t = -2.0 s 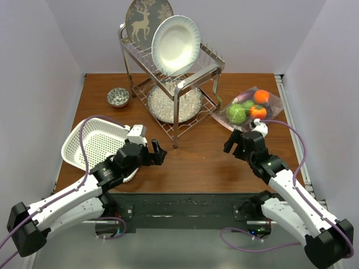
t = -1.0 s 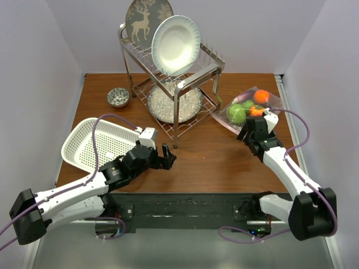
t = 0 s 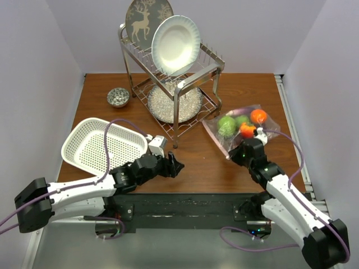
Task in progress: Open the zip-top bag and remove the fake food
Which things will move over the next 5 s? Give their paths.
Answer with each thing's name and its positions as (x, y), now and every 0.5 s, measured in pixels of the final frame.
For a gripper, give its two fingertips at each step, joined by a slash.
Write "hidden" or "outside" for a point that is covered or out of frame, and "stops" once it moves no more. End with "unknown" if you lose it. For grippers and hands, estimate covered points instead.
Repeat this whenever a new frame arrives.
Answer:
clear zip-top bag: (240, 128) (228, 145) (226, 148) (224, 150) (223, 150) (223, 151) (222, 152) (220, 153) (218, 154) (216, 156) (216, 156)
green toy cabbage: (227, 126) (214, 140) (212, 143) (209, 143) (209, 144) (209, 144) (207, 144) (205, 144) (203, 145) (200, 147) (200, 148)
red-orange toy tomato: (247, 130) (236, 148) (233, 151) (230, 152) (228, 153) (228, 153) (226, 153) (225, 154) (225, 155) stops
toy orange: (259, 117) (247, 133) (245, 136) (243, 137) (242, 138) (242, 138) (241, 140) (239, 141) (238, 143) (236, 144) (236, 145)
small green toy fruit: (242, 122) (231, 137) (229, 140) (227, 141) (226, 141) (226, 141) (224, 142) (222, 143) (220, 145) stops
robot's left gripper: (172, 162)/(183, 165) (188, 174)/(194, 177) (195, 177)/(200, 179) (194, 178)/(200, 179) (191, 177)/(196, 178) (190, 176)/(196, 176) (187, 175)/(191, 174) (186, 176)/(189, 173) (187, 177)/(189, 173) (191, 175)/(193, 173) (191, 175)/(192, 174)
robot's right gripper: (230, 152)/(230, 152) (206, 173)/(208, 174) (206, 173)/(206, 173) (202, 172)/(202, 172) (201, 172)/(202, 173) (201, 173)/(201, 173) (198, 171)/(198, 171) (195, 169)/(195, 169) (193, 168)/(193, 168) (192, 171)/(192, 171) (193, 174)/(193, 174)

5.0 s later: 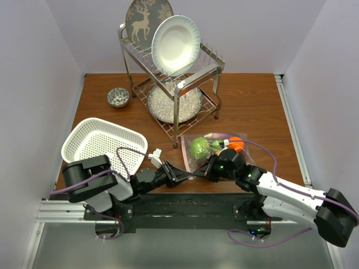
clear zip-top bag: (216, 156) (216, 158) (215, 160) (213, 163) (210, 167) (209, 166) (209, 166) (210, 166) (209, 166) (208, 165) (204, 164)
green toy cabbage: (200, 148) (199, 152) (198, 156) (196, 162) (195, 168) (195, 165) (195, 164) (196, 163) (195, 163) (194, 163) (189, 163)
red-orange toy tomato: (223, 157) (223, 159) (222, 162) (220, 165) (219, 168) (219, 166) hidden (217, 166) (216, 166) (214, 166) (211, 168)
toy orange: (236, 145) (234, 145) (233, 146) (229, 147) (223, 147) (222, 146) (222, 146) (222, 147) (221, 147) (219, 147) (216, 147)
small green toy fruit: (218, 147) (217, 149) (216, 151) (213, 154) (209, 157) (207, 156) (207, 155) (207, 156) (206, 156) (205, 156) (202, 156)
robot's left gripper: (191, 175)/(191, 174) (190, 176)/(191, 175) (190, 177)/(190, 176) (185, 174)/(186, 174) (175, 168)/(176, 168) (171, 161)/(172, 160) (174, 156)/(176, 156) (174, 157)/(176, 157) (173, 157)/(174, 157) (173, 159)/(174, 159) (163, 164)/(168, 164)
robot's right gripper: (193, 174)/(193, 174) (194, 176)/(194, 176) (198, 182)/(198, 182) (208, 192)/(208, 192) (215, 195)/(215, 195) (215, 191)/(216, 192) (200, 175)/(207, 173) (190, 184)/(198, 178) (191, 183)/(198, 177) (195, 177)/(195, 177) (186, 164)/(186, 164)

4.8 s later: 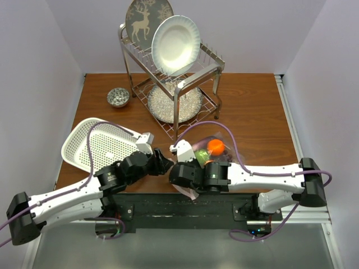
green toy cabbage: (190, 163) (188, 163) (185, 163) (184, 163) (183, 163) (183, 163) (179, 167) (171, 171) (154, 159) (142, 149) hidden
robot's left gripper: (165, 162)/(172, 163) (168, 174)/(173, 175) (173, 167)/(182, 167) (172, 164)/(183, 165) (170, 164)/(185, 166) (175, 163)/(189, 164) (175, 166)/(182, 167) (165, 171)/(173, 171) (151, 166)/(161, 166) (124, 143)/(134, 139) (111, 144)/(129, 136)
robot's right gripper: (187, 170)/(187, 170) (182, 160)/(182, 160) (181, 164)/(186, 162) (198, 151)/(202, 150) (190, 156)/(191, 156) (192, 164)/(192, 164) (200, 157)/(200, 157) (201, 156)/(201, 156) (201, 155)/(201, 155) (201, 155)/(201, 155) (200, 152)/(203, 152)

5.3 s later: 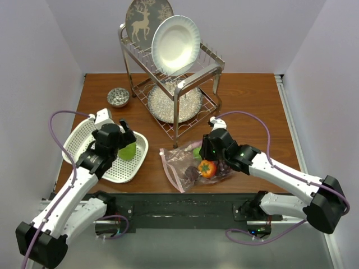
green toy cabbage: (126, 150) (117, 158) (109, 161) stops
dark red toy plum: (191, 173) (191, 173) (191, 173) (190, 174) (189, 174) (187, 175) (183, 175) hidden (155, 154) hidden hidden
robot's left gripper: (114, 139)/(131, 132) (146, 150)/(152, 150) (167, 170)/(170, 170) (172, 173)/(175, 174) (175, 173)/(184, 174) (177, 173)/(190, 176) (176, 173)/(186, 176) (160, 172)/(171, 173) (135, 149)/(147, 145) (112, 141)/(124, 133) (111, 135)/(125, 126)
robot's right gripper: (200, 152)/(204, 152) (196, 166)/(199, 165) (199, 171)/(201, 171) (198, 172)/(200, 172) (197, 173)/(199, 173) (194, 174)/(196, 173) (194, 172)/(196, 172) (201, 169)/(202, 169) (202, 168)/(202, 168) (203, 168)/(204, 168) (199, 166)/(203, 165)

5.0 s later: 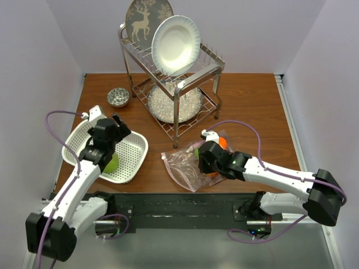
red-orange toy tomato: (211, 169) (211, 169) hidden hidden (208, 170) (209, 170) (209, 170) (199, 171) (193, 170) (186, 169) (177, 168)
robot's left gripper: (110, 135)/(125, 126) (148, 153)/(155, 152) (172, 172)/(173, 172) (176, 174)/(176, 174) (178, 173)/(178, 173) (183, 173)/(183, 173) (185, 174)/(189, 174) (185, 174)/(196, 177) (184, 173)/(197, 177) (181, 171)/(193, 174) (174, 170)/(186, 173)
robot's right gripper: (199, 166)/(203, 165) (192, 167)/(201, 165) (187, 168)/(194, 165) (189, 166)/(189, 166) (192, 162)/(196, 161) (217, 164)/(221, 164) (217, 164)/(220, 164) (208, 168)/(211, 168) (201, 171)/(205, 170) (198, 171)/(203, 170) (204, 170)/(210, 170)

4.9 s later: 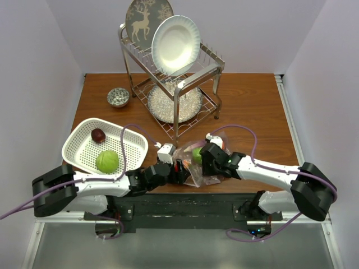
red-orange toy tomato: (181, 168) (167, 168) (155, 158) (134, 149) (119, 143) stops
small green toy fruit: (199, 155) (199, 155) (199, 155) (199, 155) (200, 155) (200, 155) (200, 155) (200, 155) (201, 153) (200, 152) (192, 158)
robot's left gripper: (178, 170)/(189, 173) (161, 173)/(173, 174) (146, 158)/(160, 157) (115, 141)/(128, 134) (107, 144)/(124, 134) (126, 144)/(135, 140) (165, 166)/(167, 166) (180, 171)/(182, 171) (182, 173)/(186, 173) (183, 176)/(189, 178) (180, 170)/(193, 173)
robot's right gripper: (203, 170)/(210, 170) (204, 170)/(210, 169) (201, 168)/(207, 168) (201, 174)/(207, 173) (200, 174)/(209, 172) (199, 167)/(209, 165) (199, 154)/(208, 152) (204, 149)/(207, 149) (204, 146)/(210, 146) (200, 145)/(205, 145) (192, 153)/(199, 153)

